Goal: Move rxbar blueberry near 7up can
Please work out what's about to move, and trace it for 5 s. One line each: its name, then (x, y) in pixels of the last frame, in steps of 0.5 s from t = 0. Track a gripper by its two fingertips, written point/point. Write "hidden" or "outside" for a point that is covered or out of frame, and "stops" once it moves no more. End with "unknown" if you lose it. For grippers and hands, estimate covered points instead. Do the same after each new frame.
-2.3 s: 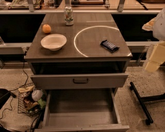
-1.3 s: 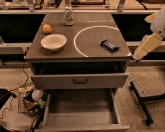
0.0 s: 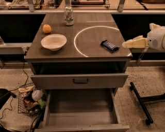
robot gripper: (123, 45)/(150, 25) (120, 46)/(145, 27) (116, 48)/(137, 31) (112, 50)/(130, 35) (109, 51)/(126, 37) (107, 52)/(122, 38) (105, 53)/(119, 38) (105, 50)/(114, 40) (105, 48)/(112, 40) (106, 47)/(111, 41) (106, 46)/(110, 41)

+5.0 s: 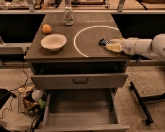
dark blue rxbar blueberry bar: (108, 44) (108, 44) (108, 33) (107, 17) (106, 5) (101, 7) (99, 8) (96, 12) (91, 16) (88, 19) (84, 22)
robot gripper: (106, 46)/(110, 41) (106, 46)/(110, 41) (106, 35)/(110, 29) (105, 19)/(109, 13) (103, 7)/(107, 2) (99, 9)/(103, 3) (96, 10)/(100, 5) (93, 13)/(97, 8) (89, 17)/(93, 13) (86, 20)/(89, 16) (82, 22)/(86, 19)

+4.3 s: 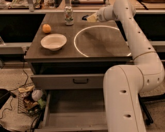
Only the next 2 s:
dark blue rxbar blueberry bar: (89, 19) (86, 21) (84, 23) (84, 25) (85, 27)
robot gripper: (87, 19)/(90, 15) (83, 22)/(87, 18) (82, 23)/(86, 19) (81, 23)/(85, 20) (81, 24)/(85, 20)

